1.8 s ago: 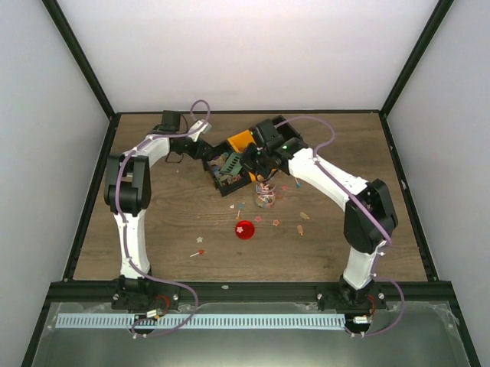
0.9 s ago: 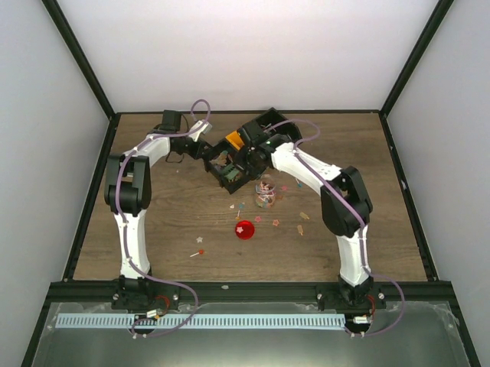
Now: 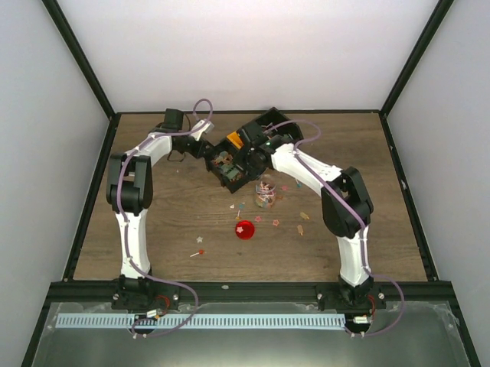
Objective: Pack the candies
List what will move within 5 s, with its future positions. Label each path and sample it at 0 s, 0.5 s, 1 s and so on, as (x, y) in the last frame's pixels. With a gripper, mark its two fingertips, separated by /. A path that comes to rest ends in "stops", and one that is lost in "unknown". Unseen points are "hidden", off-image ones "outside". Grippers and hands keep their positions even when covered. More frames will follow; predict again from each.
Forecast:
black and orange three-bin tray: (252, 149) (246, 141) (253, 146) (249, 143) (246, 141) (249, 143) (250, 143) (250, 144) (250, 142) stops
green slotted scoop: (232, 168) (230, 162) (236, 167) (230, 162) (226, 158) (227, 159) (228, 159) (228, 158) (230, 156) (232, 154) (235, 154)
clear candy jar: (265, 193) (265, 193) (265, 193) (265, 193) (265, 193) (267, 197) (267, 197) (268, 197) (269, 197) (270, 198) (272, 200)
robot's right gripper: (239, 169)/(240, 170) (231, 163)/(233, 164) (243, 163)/(245, 165) (232, 163)/(234, 164) (231, 165)/(232, 166) (231, 166)/(232, 167) (232, 164)/(233, 165) (233, 163)/(234, 164) (236, 161)/(237, 162) (238, 160)/(239, 161) (244, 160)/(245, 161)

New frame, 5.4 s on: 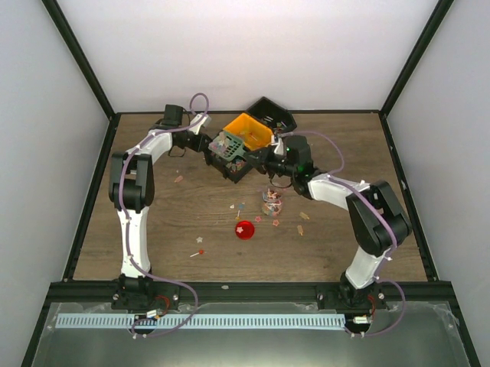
green slotted scoop: (232, 148) (254, 152) (276, 156) (294, 161) (295, 174) (297, 181) (299, 185) (301, 187) (303, 185) stops
robot's right gripper: (245, 155)/(246, 156) (273, 157)/(274, 159) (292, 160)/(293, 162) (310, 175)/(311, 176) (312, 186)/(313, 187) (313, 193)/(314, 194) (316, 194)/(317, 195) (317, 198)/(318, 198) (318, 196)/(320, 196) (319, 193)/(320, 194) (316, 192)/(317, 192)

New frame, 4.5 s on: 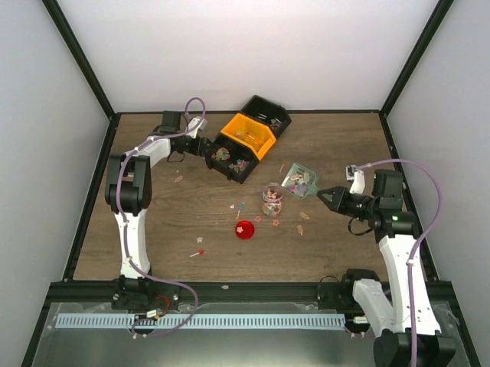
green slotted scoop: (304, 184) (302, 183) (301, 184) (300, 185) (299, 185) (297, 186) (298, 181) (296, 181) (296, 180) (293, 182) (292, 183)
amber lollipop with white stick: (238, 216) (238, 216) (238, 216) (238, 216) (237, 216) (233, 222) stops
robot's right gripper: (319, 193)/(320, 194) (316, 192)/(317, 192) (314, 192)/(316, 193) (314, 191)/(315, 191) (312, 191)/(314, 191) (307, 192)/(309, 192) (310, 187)/(312, 187) (307, 188)/(309, 188) (308, 185)/(310, 185) (306, 188)/(308, 188) (301, 189)/(304, 189)

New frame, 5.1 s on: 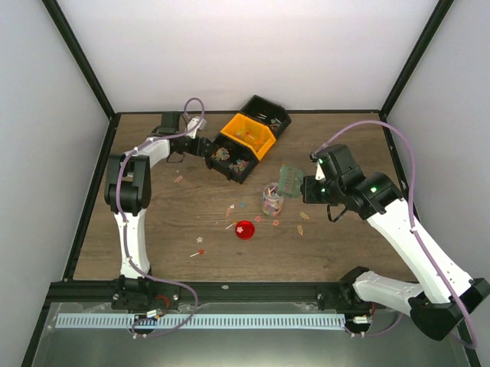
green slotted scoop: (293, 183) (307, 159) (312, 167) (316, 177) (318, 184) (318, 185) (317, 186) (317, 189) stops
robot's left gripper: (204, 142)/(214, 146) (203, 144)/(213, 147) (203, 146)/(213, 149) (201, 146)/(213, 149) (195, 137)/(214, 139) (200, 133)/(221, 124) (218, 139)/(233, 125) (225, 145)/(237, 133) (228, 143)/(236, 135) (225, 140)/(231, 135) (220, 140)/(230, 137)
robot's right gripper: (302, 188)/(304, 188) (315, 168)/(317, 168) (328, 186)/(329, 187) (327, 187)/(327, 189) (330, 187)/(333, 193) (333, 186)/(337, 192) (334, 183)/(338, 189) (334, 185)/(339, 191) (334, 188)/(339, 194) stops

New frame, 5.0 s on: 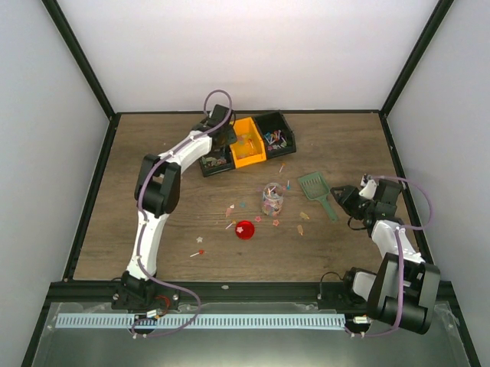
red jar lid: (245, 229) (245, 229) (245, 229) (245, 229) (245, 230) (245, 230) (243, 231) (240, 230) (239, 217) (236, 197) (225, 197)
robot's left gripper: (221, 139)/(230, 136) (217, 136)/(238, 132) (208, 130)/(230, 125) (191, 153)/(213, 147) (179, 163)/(203, 155) (172, 172)/(196, 163) (173, 174)/(197, 165) (173, 178)/(197, 169) (174, 184)/(194, 174) (184, 179)/(199, 171) (187, 177)/(200, 171)
robot's right gripper: (332, 189)/(337, 194) (326, 185)/(333, 190) (293, 217)/(303, 219) (268, 243)/(276, 243) (248, 231)/(256, 230) (247, 231)/(255, 230) (249, 233)/(256, 232) (248, 228)/(248, 228) (249, 211)/(249, 211) (247, 193)/(247, 193) (231, 198)/(231, 198)

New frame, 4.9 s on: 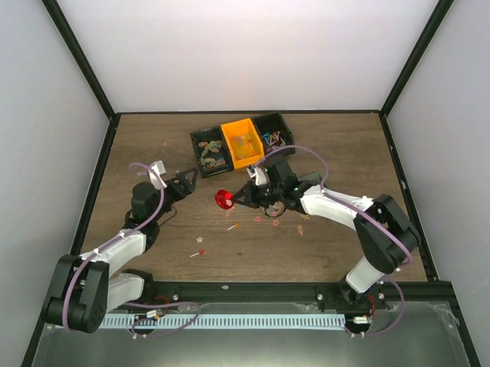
red jar lid: (224, 200) (227, 191) (227, 185) stops
robot's left gripper: (183, 176)/(198, 169) (196, 181)/(205, 179) (210, 187)/(213, 188) (218, 183)/(220, 187) (223, 182)/(225, 189) stops
robot's right gripper: (233, 199)/(233, 199) (233, 193)/(233, 193) (234, 184)/(234, 184) (231, 184)/(231, 184) stops

